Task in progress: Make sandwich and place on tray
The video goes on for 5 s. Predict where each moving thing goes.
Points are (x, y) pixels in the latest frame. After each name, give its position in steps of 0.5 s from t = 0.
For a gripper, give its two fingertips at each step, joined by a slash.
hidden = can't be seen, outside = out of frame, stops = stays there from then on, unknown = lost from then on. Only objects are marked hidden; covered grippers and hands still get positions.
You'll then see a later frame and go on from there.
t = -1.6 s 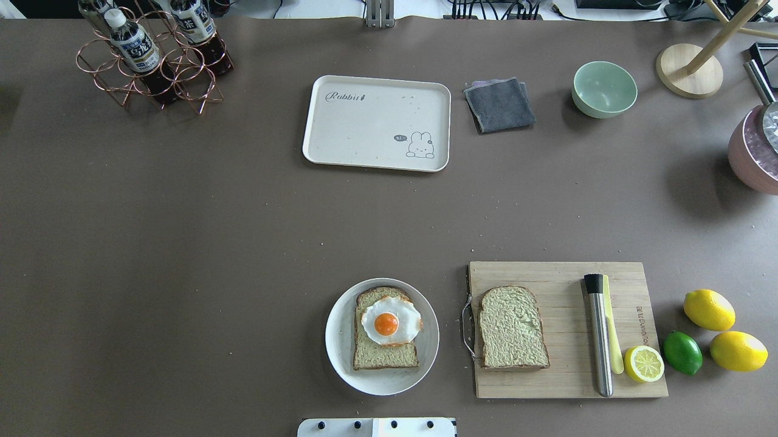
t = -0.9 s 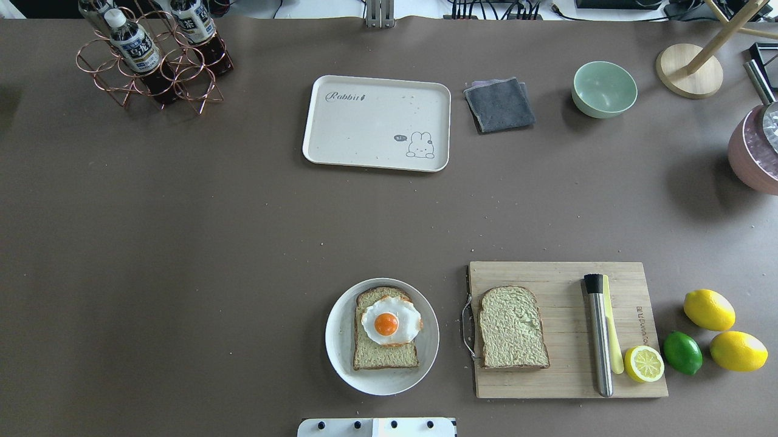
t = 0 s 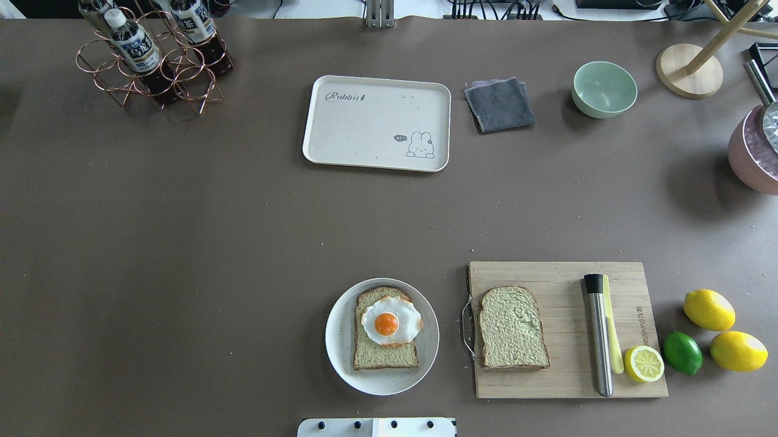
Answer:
robot's left gripper: outside outside outside outside outside outside/(6, 140) (18, 168)/(61, 157) (27, 172)/(70, 160) stops
robot's right gripper: outside outside outside outside (685, 144)/(729, 138) (601, 174)/(646, 175) (520, 243)/(565, 244) (509, 286)/(552, 283) (521, 305)/(562, 300) (522, 314)/(559, 309) (521, 319)/(553, 314)

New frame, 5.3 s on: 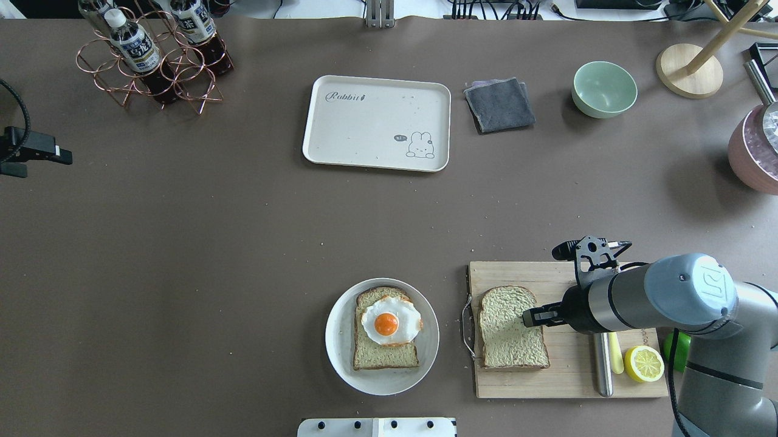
plain bread slice: (512, 328) (511, 327) (494, 317) (442, 297) (401, 320) (386, 332) stops
robot's left gripper: (26, 173)/(69, 161) (26, 173)/(68, 161) (26, 173)/(69, 161) (24, 175)/(67, 163) (22, 172)/(65, 160) (22, 172)/(65, 160) (22, 172)/(65, 160) (45, 173)/(88, 161) (158, 197)/(199, 183) (220, 245)/(260, 231) (280, 302)/(313, 292)
robot's right gripper: (528, 318)/(542, 316) (527, 314)/(531, 313) (517, 296)/(519, 296) (439, 288)/(441, 288) (416, 313)/(418, 313) (415, 327)/(417, 327) (404, 321)/(419, 321) (407, 282)/(448, 284) (480, 208)/(518, 219) (538, 175)/(574, 193) (554, 172)/(590, 189)

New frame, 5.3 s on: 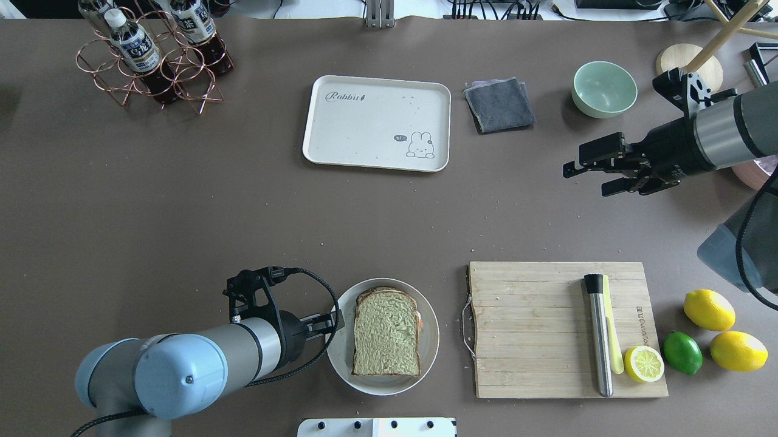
plain bread slice: (387, 334) (387, 334) (387, 334) (387, 333) (390, 329) (389, 293) (378, 218) (368, 139) (384, 112) stops
round white plate: (382, 336) (382, 336) (382, 336) (382, 336) (385, 332) (384, 297) (373, 222) (363, 144) (377, 117) (376, 112) (371, 113)
bread slice with brown crust: (385, 329) (385, 329) (385, 329) (386, 328) (389, 325) (387, 291) (376, 218) (366, 141) (381, 113) stops
fried egg: (391, 322) (391, 322) (391, 322) (392, 321) (395, 318) (393, 283) hidden hidden hidden hidden hidden
robot's left gripper: (311, 323)/(340, 316) (316, 337)/(344, 331) (318, 340)/(342, 335) (322, 339)/(338, 336) (332, 335)/(333, 334) (332, 312)/(333, 312) (311, 227)/(312, 226) (317, 160)/(318, 160) (334, 139)/(335, 139) (335, 135)/(336, 135) (330, 138)/(337, 132)
robot's right gripper: (564, 173)/(600, 190) (570, 174)/(606, 191) (571, 177)/(607, 193) (574, 180)/(610, 197) stops

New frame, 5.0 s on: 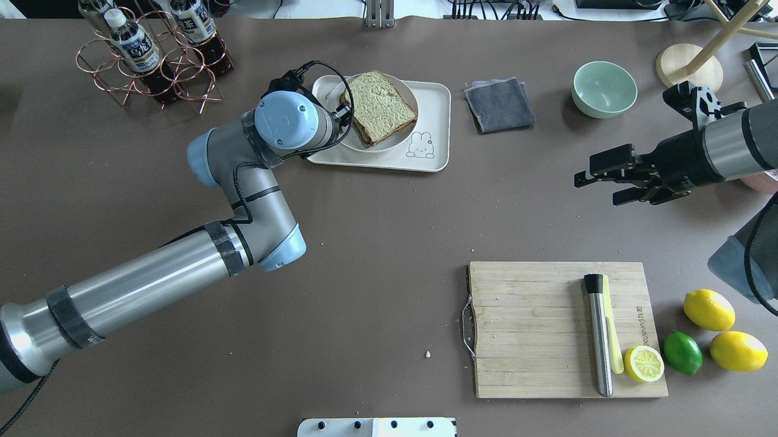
robot's left gripper: (330, 138)/(337, 131) (308, 142)/(336, 118) (256, 164)/(293, 138) (137, 160)/(187, 146) outside/(38, 126) outside outside outside stops
robot's right gripper: (575, 182)/(611, 198) (577, 183)/(613, 199) (588, 175)/(624, 191) (634, 169)/(675, 176) (722, 160)/(773, 152) outside outside outside stops

